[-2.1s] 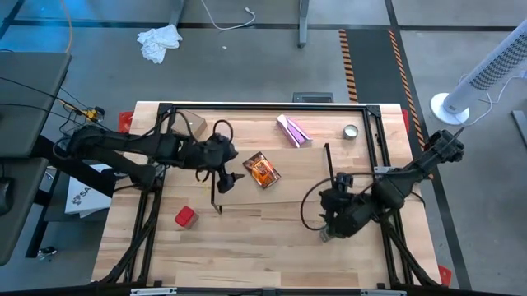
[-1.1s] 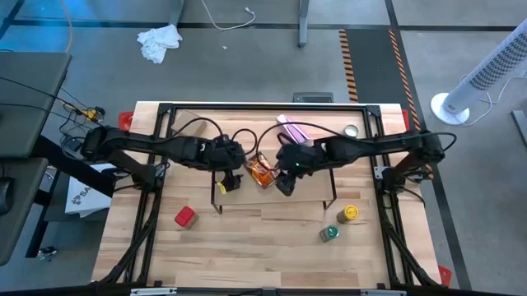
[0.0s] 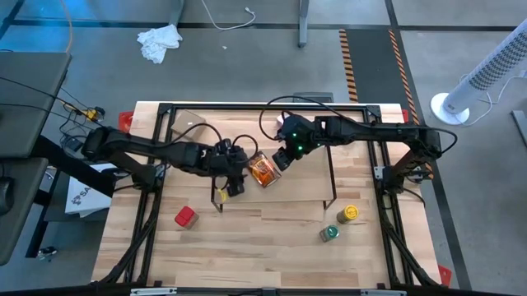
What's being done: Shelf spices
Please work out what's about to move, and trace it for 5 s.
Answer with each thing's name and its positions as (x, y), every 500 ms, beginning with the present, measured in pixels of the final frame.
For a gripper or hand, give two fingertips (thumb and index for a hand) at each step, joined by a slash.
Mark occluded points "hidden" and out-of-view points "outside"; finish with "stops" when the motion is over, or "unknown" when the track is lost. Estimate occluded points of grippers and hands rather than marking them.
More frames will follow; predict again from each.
robot's left gripper: (243, 160)/(247, 174) (240, 154)/(246, 166) (242, 175)/(245, 178) (248, 172)/(254, 173) (242, 173)/(255, 171) (245, 173)/(257, 166) (247, 169)/(258, 163) (248, 169)/(259, 163) (246, 169)/(257, 164) (250, 167)/(261, 161) (253, 166)/(264, 160)
robot's right gripper: (275, 160)/(277, 159) (279, 163)/(281, 161) (281, 159)/(282, 158) (279, 160)/(281, 158) (282, 163)/(287, 157) (277, 168)/(282, 162) (275, 170)/(279, 164) (269, 171)/(275, 166) (278, 163)/(283, 157) (280, 166)/(285, 160) (275, 168)/(279, 162)

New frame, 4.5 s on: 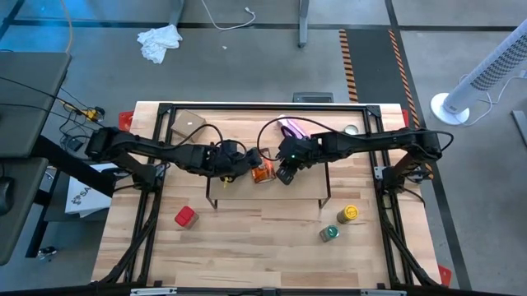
orange snack packet: (262, 166) (263, 165) (265, 164) (267, 163) (264, 166) (245, 180) (250, 177) (254, 174) (252, 173) (225, 177) (215, 184)
wooden shelf with black legs: (268, 174) (264, 173) (263, 176) (261, 178) (260, 180) (261, 178) (265, 166) (268, 154) (271, 144) stops
robot's left gripper: (250, 167)/(261, 161) (253, 166)/(264, 160) (260, 164)/(270, 159) (264, 170)/(269, 169) (262, 148)/(262, 148) (237, 195)/(237, 195) (234, 227)/(234, 227) (249, 196)/(249, 196) (255, 174)/(255, 174) (223, 175)/(223, 175) (216, 184)/(216, 184)
robot's right gripper: (280, 166)/(285, 160) (275, 168)/(279, 162) (271, 174)/(274, 168) (275, 170)/(278, 163) (290, 147)/(294, 140) (288, 168)/(289, 160) (285, 171)/(286, 164) (286, 173)/(287, 165) (297, 163)/(298, 155) (297, 158)/(299, 150) (296, 155)/(299, 148)

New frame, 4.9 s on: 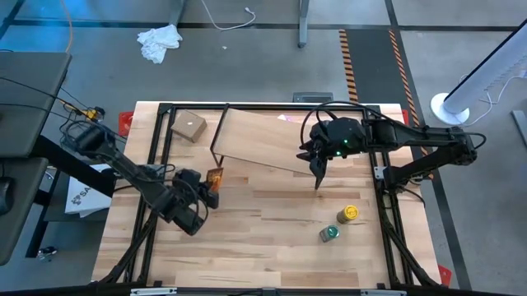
orange snack packet: (213, 182) (221, 191) (223, 193) (224, 192) (222, 192) (222, 192) (222, 192) (222, 192) (222, 192) (221, 199) (221, 208)
wooden shelf with black legs: (273, 143) (273, 143) (273, 143) (273, 143) (273, 143) (273, 143) (273, 143) (273, 143) (272, 145) (274, 153) (276, 160)
robot's left gripper: (212, 182)/(212, 182) (220, 191)/(220, 191) (220, 185)/(220, 185) (216, 175)/(222, 179) (224, 192)/(227, 201) (224, 145)/(230, 153) (223, 104)/(224, 105) (238, 90)/(238, 90) (237, 103)/(237, 103) (235, 123)/(235, 123) (240, 130)/(240, 130)
robot's right gripper: (296, 156)/(299, 149) (288, 152)/(291, 146) (278, 166)/(281, 160) (278, 176)/(281, 169) (278, 187)/(281, 180) (292, 173)/(298, 168) (300, 138)/(300, 138) (295, 117)/(295, 117) (293, 122)/(293, 122) (298, 140)/(298, 140) (320, 135)/(320, 135)

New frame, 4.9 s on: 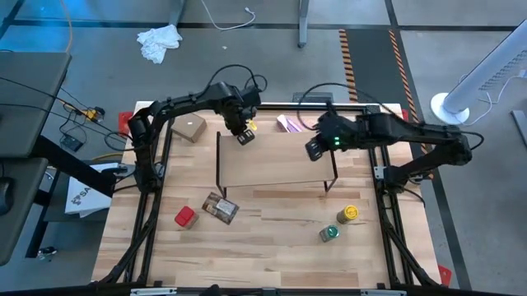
human hand on the left: outside outside outside outside (450, 30)/(440, 38) (502, 95)/(493, 103) outside outside outside outside outside
robot's left gripper: (238, 133)/(238, 133) (239, 119)/(239, 119) (223, 144)/(223, 144) (220, 153)/(220, 153) (219, 157)/(219, 158) (219, 154)/(220, 155) (230, 154)/(230, 155) (234, 160)/(234, 161) stops
robot's right gripper: (312, 139)/(312, 139) (337, 128)/(337, 128) (330, 146)/(330, 146) (312, 150)/(312, 150) (298, 163)/(298, 163) (296, 161)/(296, 161) (311, 178)/(312, 176) (342, 204)/(351, 188) (347, 209)/(362, 199) (342, 215)/(358, 209) (340, 218)/(356, 212)

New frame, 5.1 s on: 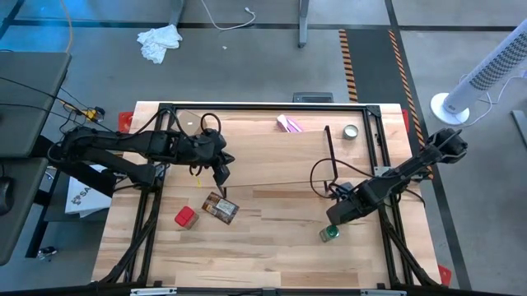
robot's right gripper: (340, 218)/(355, 212) (347, 212)/(356, 207) (332, 181)/(342, 176) (311, 158)/(319, 150) (309, 157)/(321, 147) (309, 151)/(321, 140) (317, 141)/(321, 138) (319, 142)/(319, 142) (317, 147)/(317, 147) (316, 140)/(316, 140) (316, 141)/(316, 141)

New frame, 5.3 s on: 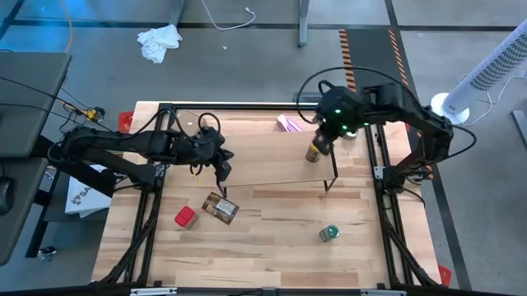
robot's left gripper: (233, 153)/(233, 154) (237, 159)/(238, 162) (175, 190)/(179, 203) (166, 207)/(174, 220) (174, 209)/(185, 219) (177, 209)/(188, 219) (179, 210)/(190, 219) (180, 213)/(192, 221) (190, 223)/(199, 231) (194, 224)/(194, 224) (200, 215)/(201, 215)
robot's right gripper: (316, 134)/(316, 134) (313, 167)/(314, 161) (309, 196)/(311, 179) (308, 190)/(310, 173) (302, 186)/(306, 169) (301, 182)/(306, 166) (301, 182)/(306, 166) (301, 182)/(306, 166) (302, 181)/(306, 165) (303, 181)/(306, 171) (303, 185)/(303, 185)

